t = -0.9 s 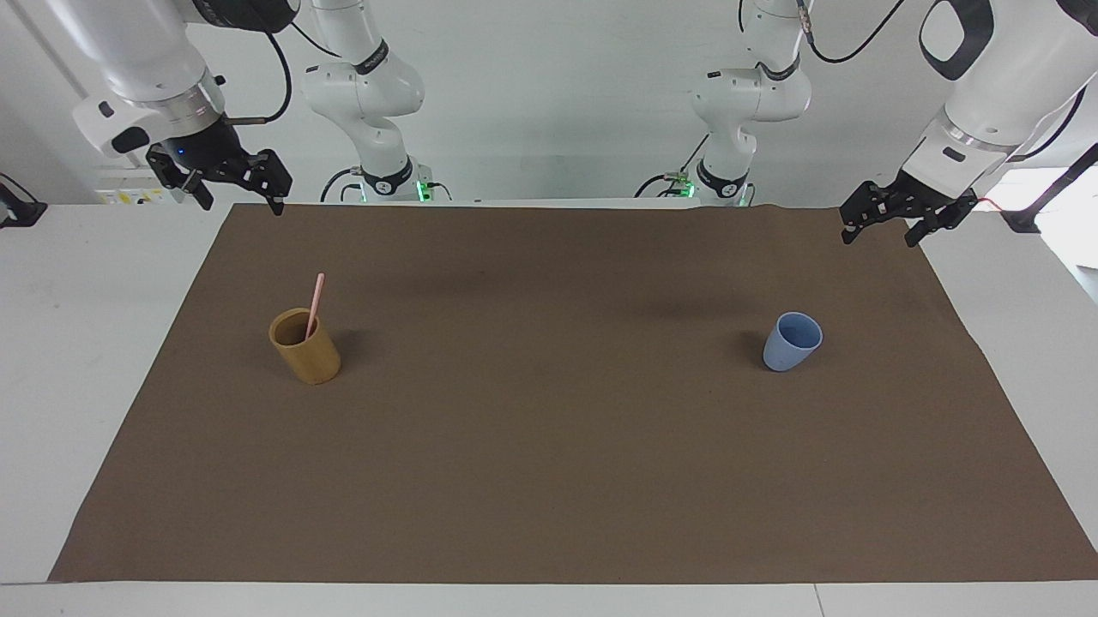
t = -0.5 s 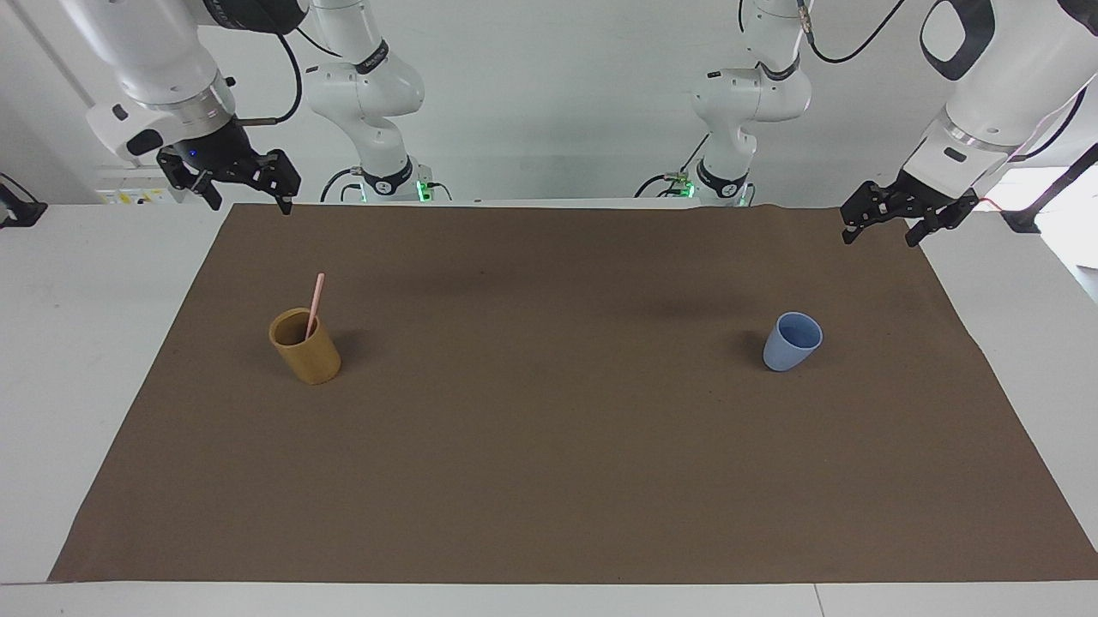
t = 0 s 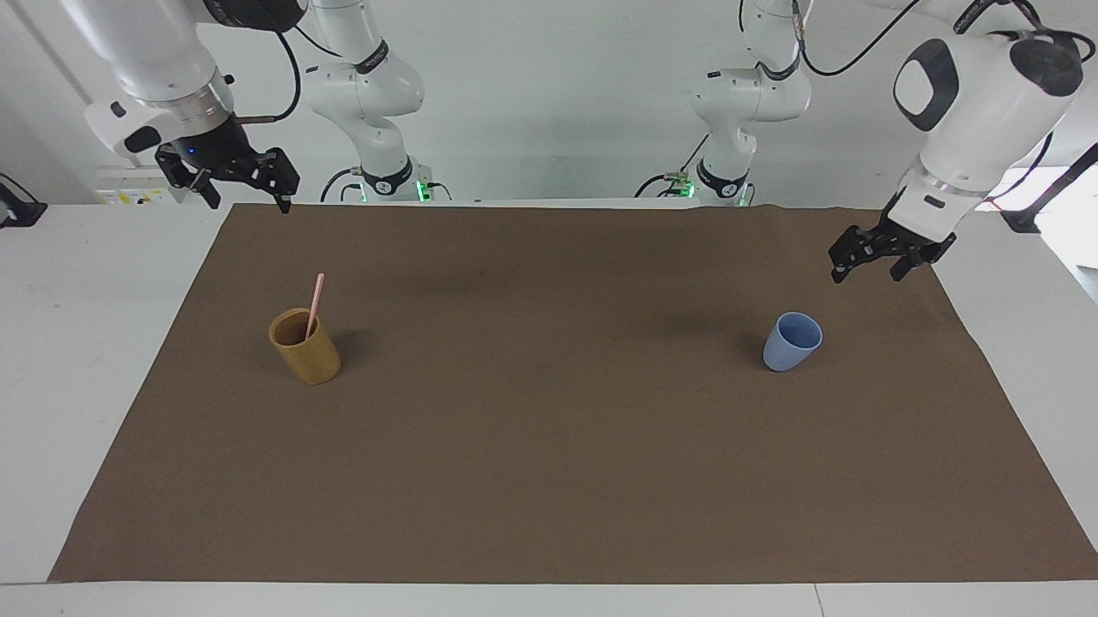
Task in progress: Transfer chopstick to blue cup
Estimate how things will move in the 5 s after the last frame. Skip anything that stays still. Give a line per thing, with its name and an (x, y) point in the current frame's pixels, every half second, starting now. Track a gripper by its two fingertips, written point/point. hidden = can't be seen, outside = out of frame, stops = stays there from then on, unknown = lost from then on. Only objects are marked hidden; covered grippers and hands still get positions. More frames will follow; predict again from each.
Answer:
blue cup: (793, 341) (793, 341) (793, 341) (755, 345) (647, 336) (582, 338) stops
pink chopstick: (311, 320) (311, 320) (311, 320) (311, 320) (311, 320) (311, 320) (310, 321) (312, 323) (311, 322) (296, 295) (376, 252)
robot's left gripper: (838, 280)/(893, 277) (802, 328)/(850, 325) (798, 333)/(834, 330) (801, 336)/(802, 336) (654, 320)/(656, 320) (593, 331)/(595, 331) (580, 342)/(616, 329) (623, 301)/(669, 283) (774, 276)/(831, 266) (839, 249)/(898, 244) (846, 246)/(904, 243)
robot's right gripper: (219, 204)/(285, 209) (218, 206)/(282, 211) (218, 206)/(282, 211) (224, 205)/(288, 209) (262, 256)/(322, 254) (301, 297)/(344, 295) (309, 286)/(339, 284) (311, 286)/(325, 285) (307, 284)/(314, 284) (283, 254)/(291, 254) (360, 197)/(368, 196)

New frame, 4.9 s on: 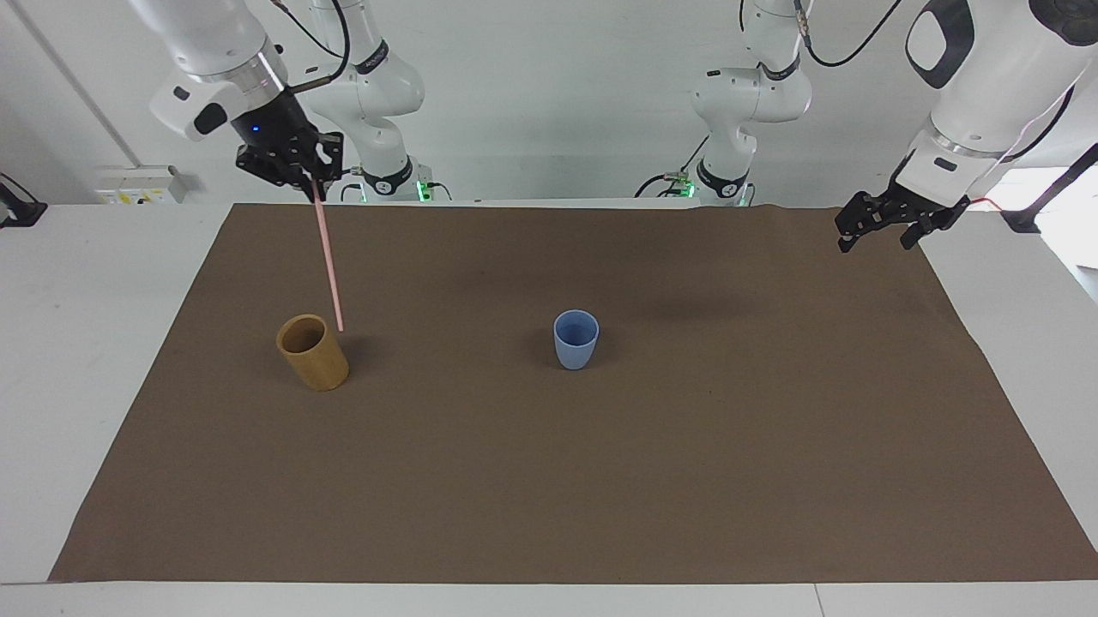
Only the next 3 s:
pink chopstick: (328, 257) (519, 239) (583, 272) (585, 291) (587, 306) stops
robot's right gripper: (316, 199)/(324, 198) (527, 183)/(534, 183) (596, 224)/(603, 226) (596, 242)/(602, 244) (582, 262)/(592, 266) (535, 269)/(579, 283) (334, 264)/(390, 272)

